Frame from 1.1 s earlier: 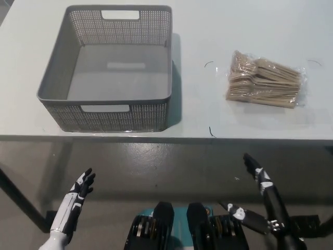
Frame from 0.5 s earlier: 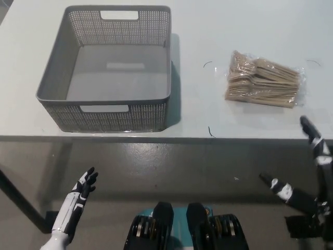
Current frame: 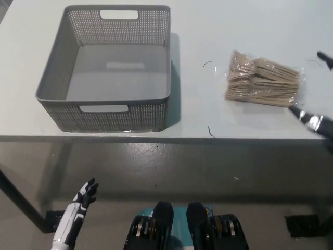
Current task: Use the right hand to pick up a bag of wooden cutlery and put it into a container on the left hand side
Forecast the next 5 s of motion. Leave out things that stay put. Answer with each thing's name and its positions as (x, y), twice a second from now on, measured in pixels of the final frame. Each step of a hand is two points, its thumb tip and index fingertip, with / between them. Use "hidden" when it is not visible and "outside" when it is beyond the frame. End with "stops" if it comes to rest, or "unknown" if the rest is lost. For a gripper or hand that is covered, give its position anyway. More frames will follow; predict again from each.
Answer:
bag of wooden cutlery: (264, 81) (264, 81) (264, 81) (264, 81) (264, 81) (262, 81) (259, 87) (254, 84) (245, 58) (219, 15) (162, 2)
left robot hand: (95, 199)/(94, 178) (97, 205)/(97, 184) (98, 203)/(99, 183) (100, 200)/(101, 180) (101, 198)/(102, 178) (104, 197)/(106, 178) (107, 195)/(109, 176) (109, 189)/(112, 170) (110, 189)/(113, 170) (111, 190)/(114, 171) (113, 192)/(116, 173)
right robot hand: (289, 107)/(317, 53) (296, 61)/(312, 15) (293, 58)/(304, 19) (287, 64)/(290, 32) (278, 73)/(282, 47) (268, 94)/(276, 65) (261, 102)/(271, 74) (255, 98)/(265, 70) (245, 71)/(255, 41) (220, 22)/(233, 4) (165, 4)/(180, 0)

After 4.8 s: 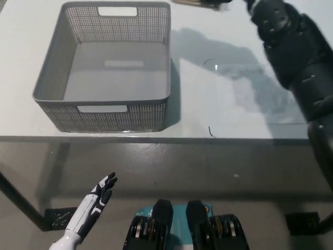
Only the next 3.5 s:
bag of wooden cutlery: (198, 0) (109, 5) (94, 34) (87, 61) (84, 71) stops
left robot hand: (111, 191)/(114, 172) (114, 193)/(119, 175) (119, 194)/(123, 175) (123, 194)/(125, 173) (126, 195)/(126, 173) (123, 195)/(125, 175) (114, 200)/(118, 182) (107, 205)/(110, 187)
right robot hand: (200, 0)/(213, 0) (113, 9)/(130, 0) (102, 22)/(120, 0) (109, 20)/(135, 0) (143, 32)/(169, 0) (201, 100)/(222, 53) (233, 194)/(257, 140) (231, 216)/(259, 175)

